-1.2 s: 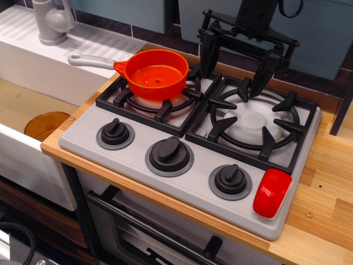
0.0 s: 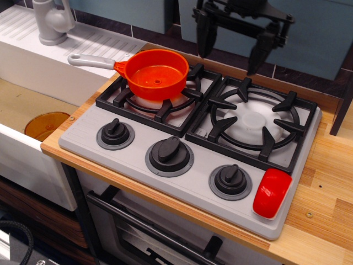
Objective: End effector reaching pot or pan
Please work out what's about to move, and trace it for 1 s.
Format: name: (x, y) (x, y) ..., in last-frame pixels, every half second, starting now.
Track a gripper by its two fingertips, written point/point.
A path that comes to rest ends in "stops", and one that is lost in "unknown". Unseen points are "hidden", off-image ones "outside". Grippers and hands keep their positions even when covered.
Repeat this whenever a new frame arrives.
black robot gripper: (203, 57)/(250, 75) (178, 41)/(218, 57) (162, 45)/(196, 63)

